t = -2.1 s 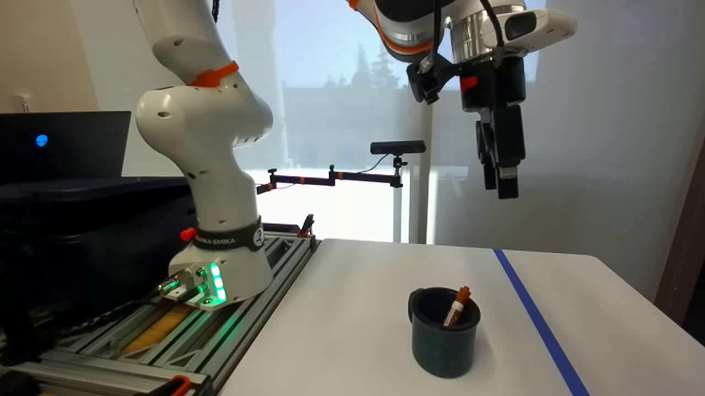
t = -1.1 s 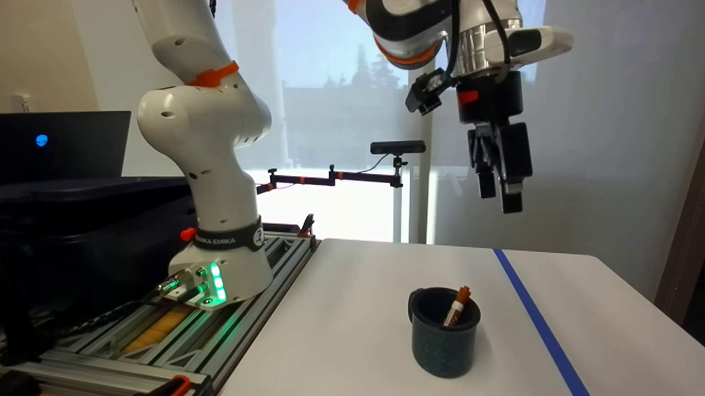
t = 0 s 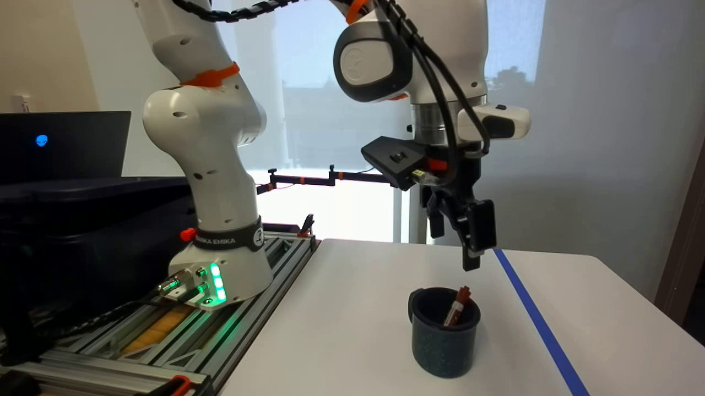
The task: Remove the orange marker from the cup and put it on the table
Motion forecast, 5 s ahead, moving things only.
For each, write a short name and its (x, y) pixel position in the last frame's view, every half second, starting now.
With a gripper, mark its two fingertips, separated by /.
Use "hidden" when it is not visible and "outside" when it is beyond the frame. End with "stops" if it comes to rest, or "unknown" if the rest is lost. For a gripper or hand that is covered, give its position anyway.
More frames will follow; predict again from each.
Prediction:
gripper: (470, 267)/(438, 238) (451, 282)/(422, 254) (458, 277)/(430, 251) (461, 286)/(434, 263) (459, 292)/(431, 271) (467, 301)/(439, 282) (476, 313)/(449, 294) (477, 313)/(449, 294) (476, 313)/(448, 294) (463, 307)/(456, 302) (457, 312)/(441, 300)

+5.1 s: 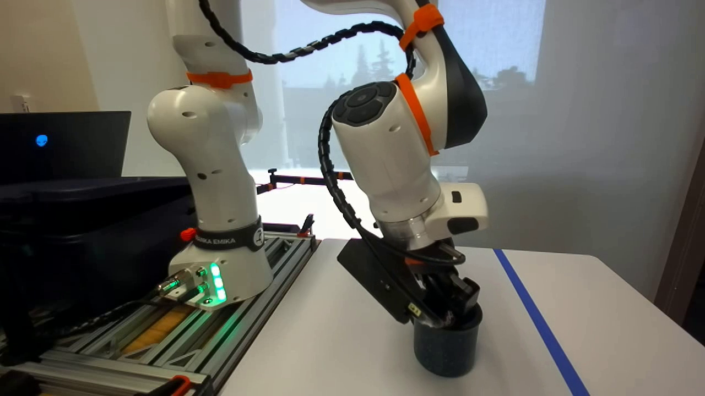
orange marker: (453, 316) hidden hidden hidden hidden hidden hidden hidden hidden (458, 317) (478, 288)
gripper: (458, 313)/(438, 298) (456, 315)/(436, 299) (451, 310)/(449, 308) (451, 312)/(446, 308) (466, 317)/(437, 295) (469, 314)/(434, 288) (460, 314)/(438, 297) (462, 318)/(446, 306) (465, 319)/(456, 311) (470, 320)/(461, 312) (494, 281)/(485, 273)

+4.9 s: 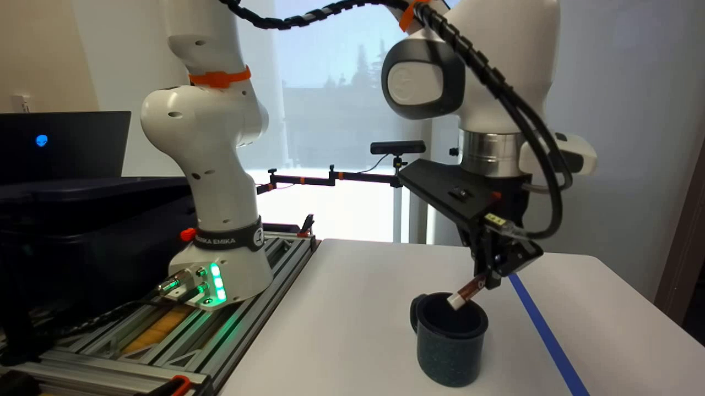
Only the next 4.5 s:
orange marker: (474, 287) (510, 297) hidden hidden hidden hidden hidden hidden hidden hidden
gripper: (490, 287)/(480, 279) (532, 296)/(520, 287) (501, 394)/(492, 381) outside outside outside/(491, 363) (562, 371)/(512, 318) (508, 313)/(479, 278) (441, 274)/(434, 244) (432, 273)/(426, 240)

